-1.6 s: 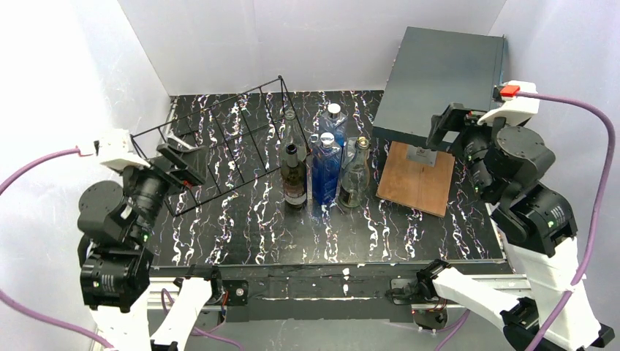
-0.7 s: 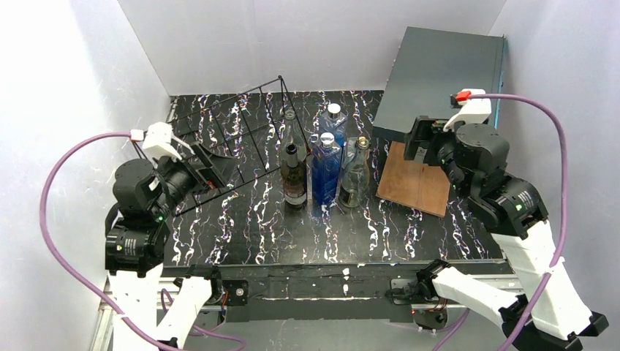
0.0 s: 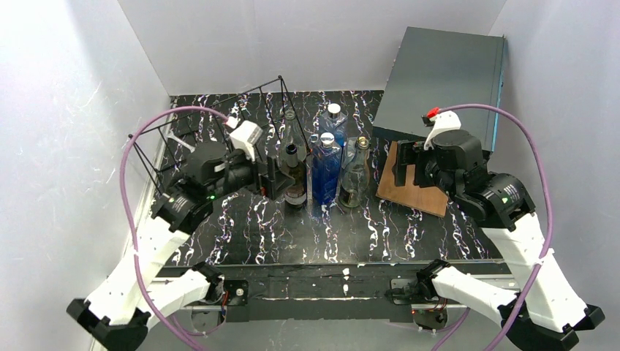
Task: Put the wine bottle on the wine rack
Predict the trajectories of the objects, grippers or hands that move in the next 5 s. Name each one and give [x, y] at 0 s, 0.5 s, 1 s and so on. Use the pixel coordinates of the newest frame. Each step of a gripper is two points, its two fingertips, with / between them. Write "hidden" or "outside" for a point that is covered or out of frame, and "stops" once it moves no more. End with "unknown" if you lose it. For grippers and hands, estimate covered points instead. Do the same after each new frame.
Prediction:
dark labeled wine bottle: [294, 179] [294, 179] [294, 179] [294, 179] [294, 179] [290, 180] [267, 179] [221, 177] [197, 173] [194, 169] [193, 168]
robot's left gripper: [269, 167]/[294, 178] [273, 153]/[299, 164] [291, 154]/[308, 161] [285, 149]/[300, 154] [287, 150]/[299, 153] [287, 149]/[296, 152] [262, 145]/[271, 147] [193, 146]/[203, 145] [177, 148]/[186, 146] [175, 143]/[184, 140] [173, 132]/[182, 129]
robot's right gripper: [395, 168]/[429, 164] [397, 186]/[431, 183] [395, 190]/[427, 182] [399, 191]/[431, 182] [398, 190]/[431, 181] [398, 190]/[430, 181] [395, 189]/[427, 180] [390, 186]/[422, 176] [385, 186]/[417, 179] [387, 186]/[418, 178] [390, 189]/[422, 181]

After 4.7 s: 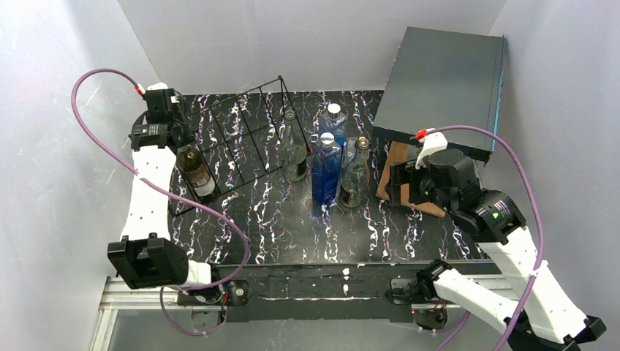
robot's left gripper: [175, 142]/[184, 138] [173, 131]/[182, 128] [173, 134]/[181, 130] [170, 134]/[178, 131] [164, 143]/[186, 135] [178, 147]/[205, 130] [234, 167]/[255, 159] [275, 164]/[297, 172] [268, 132]/[297, 135] [282, 124]/[300, 126] [285, 122]/[294, 124]
robot's right gripper: [387, 187]/[418, 179] [391, 189]/[422, 180] [389, 189]/[420, 181] [386, 189]/[417, 181] [385, 188]/[416, 181] [386, 189]/[416, 183] [380, 190]/[410, 185] [378, 191]/[407, 186] [382, 190]/[412, 185] [385, 191]/[415, 186] [387, 191]/[417, 186]

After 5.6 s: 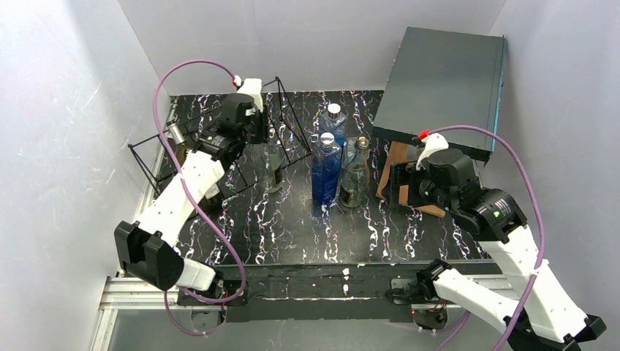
tall clear glass bottle: [267, 157] [247, 152] [245, 150] stops
robot's left gripper: [257, 127]/[266, 128] [230, 125]/[239, 123] [230, 121]/[239, 119] [224, 112]/[233, 110] [220, 116]/[228, 113] [223, 114]/[231, 111] [219, 124]/[235, 117] [209, 122]/[229, 113] [236, 101]/[258, 99] [309, 130]/[326, 153] [313, 136]/[333, 160]
robot's right gripper: [384, 191]/[414, 186] [380, 191]/[410, 187] [380, 191]/[410, 187] [378, 190]/[408, 186] [375, 189]/[405, 185] [374, 189]/[404, 185] [374, 189]/[403, 186] [372, 190]/[401, 187] [366, 186]/[395, 184] stops

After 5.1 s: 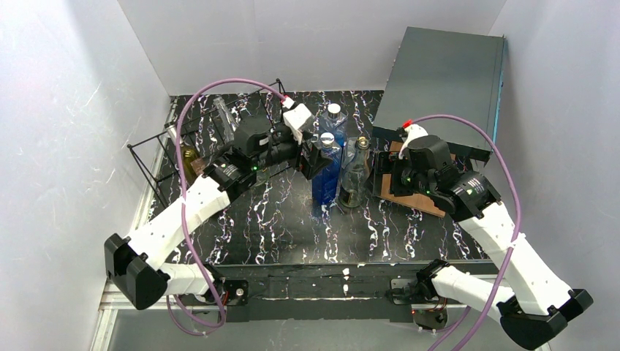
square blue bottle: [326, 172] [326, 172] [325, 172] [323, 174] [298, 171] [269, 159] [247, 155] [214, 159] [218, 164] [216, 162] [216, 158]
robot's left gripper: [313, 136]/[333, 160] [320, 147]/[338, 167] [322, 151]/[335, 164] [318, 153]/[330, 166] [288, 145]/[304, 156] [253, 136]/[272, 137] [222, 124]/[244, 124] [193, 134]/[214, 128] [195, 138]/[214, 130] stops

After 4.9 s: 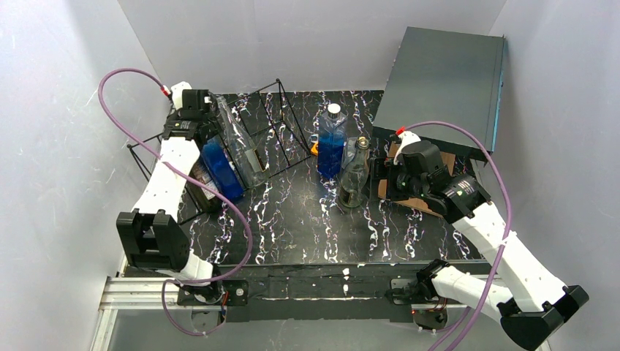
robot's left gripper: [193, 138]/[210, 130] [191, 136]/[207, 127] [191, 133]/[206, 124] [191, 135]/[211, 123] [186, 133]/[209, 118] [189, 119]/[213, 106] [274, 115]/[295, 119] [312, 130]/[332, 145] [320, 127]/[341, 142] [323, 127]/[343, 139] [324, 125]/[338, 133]

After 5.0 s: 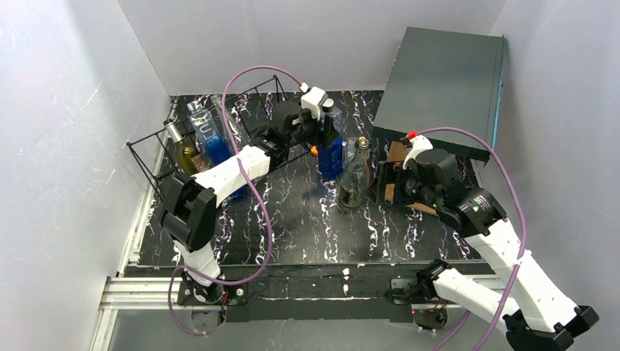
blue bottle with white cap: [329, 142] [314, 144] [262, 138] [190, 156] [171, 163] [171, 175] [173, 181] stops
robot's left gripper: [325, 126]/[339, 134] [309, 128]/[325, 136] [248, 116]/[269, 122] [165, 132]/[189, 131] [146, 142]/[168, 136] [150, 156]/[170, 148] [153, 165]/[172, 158] [153, 166]/[172, 158] [155, 173]/[173, 163] [153, 167]/[171, 158] [150, 164]/[167, 155]
robot's right gripper: [367, 190]/[394, 188] [368, 190]/[395, 187] [366, 191]/[394, 188] [365, 191]/[393, 189] [360, 192]/[388, 190] [358, 192]/[385, 190] stops

